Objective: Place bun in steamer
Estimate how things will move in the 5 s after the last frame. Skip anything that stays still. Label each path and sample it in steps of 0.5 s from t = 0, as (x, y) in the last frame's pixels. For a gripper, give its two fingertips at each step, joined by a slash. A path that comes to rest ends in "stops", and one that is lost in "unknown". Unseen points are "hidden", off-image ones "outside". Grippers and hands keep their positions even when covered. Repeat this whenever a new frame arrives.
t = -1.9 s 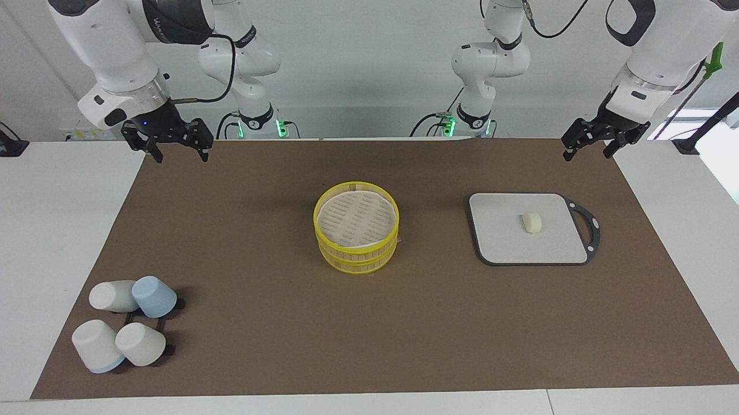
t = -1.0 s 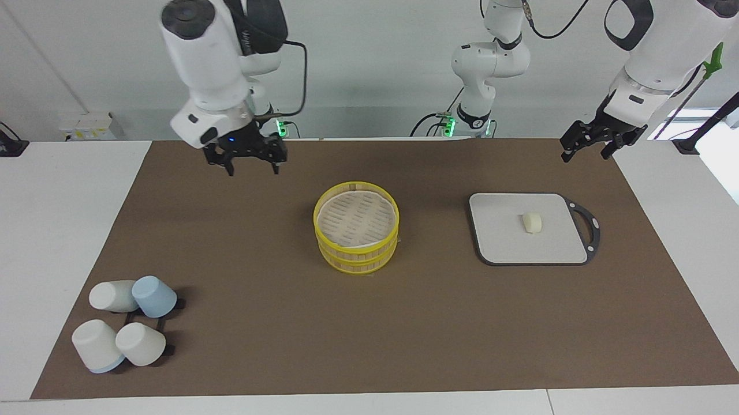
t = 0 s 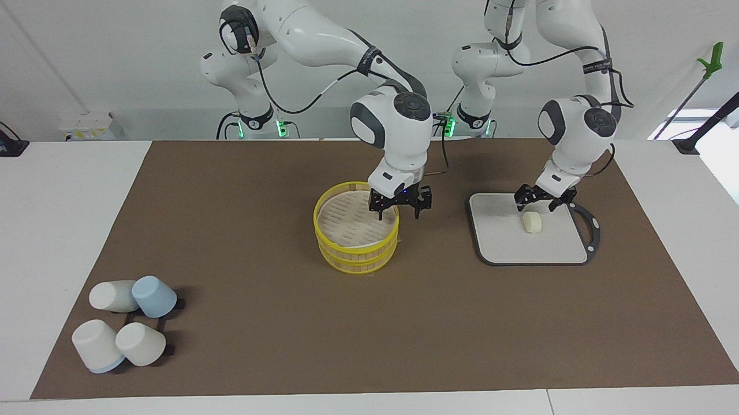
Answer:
yellow-rimmed steamer lid: (357, 219) (357, 219) (351, 219) (311, 222) (247, 224) (187, 226) (184, 225) (186, 225) (196, 226) (246, 225) (337, 215)
small white bun: (531, 222) (531, 222) (532, 222) (532, 222) (471, 218) (386, 217) (369, 229) (366, 230) (366, 229) (366, 229) hidden
robot's left gripper: (521, 210)/(550, 209) (519, 218)/(548, 220) (525, 223)/(539, 224) (528, 224)/(537, 225) (461, 213)/(470, 211) (375, 216)/(385, 214) (360, 233)/(370, 231) (356, 230)/(385, 225) (448, 203)/(481, 194) (527, 187)/(561, 180) (555, 166)/(590, 163)
robot's right gripper: (381, 219)/(414, 218) (390, 220)/(410, 219) (395, 220)/(398, 219) (359, 217)/(362, 217) (289, 217)/(292, 216) (233, 215)/(236, 214) (234, 213)/(238, 212) (235, 213)/(238, 212) (235, 213)/(238, 212) (293, 217)/(296, 216) (376, 210)/(379, 210)

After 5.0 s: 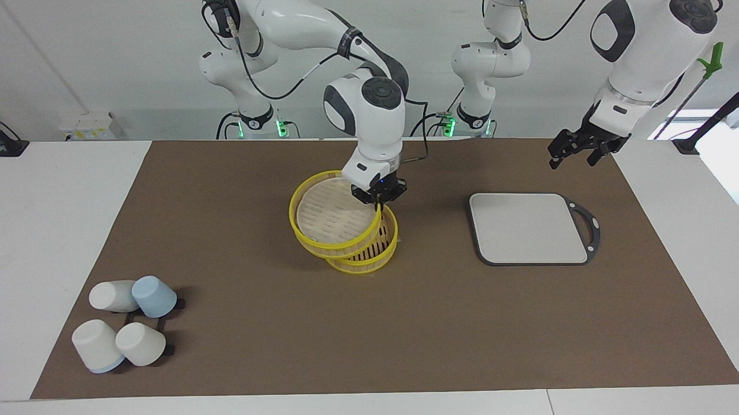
yellow-rimmed steamer lid: (336, 214) (351, 220) stops
robot's left gripper: (555, 167)/(590, 164) (551, 160)/(586, 157) (556, 166)/(592, 164) (558, 166)/(596, 164) (564, 161)/(602, 159) (566, 163)/(604, 162) stops
robot's right gripper: (374, 209)/(377, 209) (391, 218)/(393, 217) (395, 217)/(397, 216) (395, 218)/(399, 218) (372, 215)/(401, 213) (293, 194)/(330, 201) (183, 160)/(225, 163) (172, 165)/(213, 167) (176, 167)/(218, 169) (177, 168)/(218, 170) (171, 169)/(213, 170)

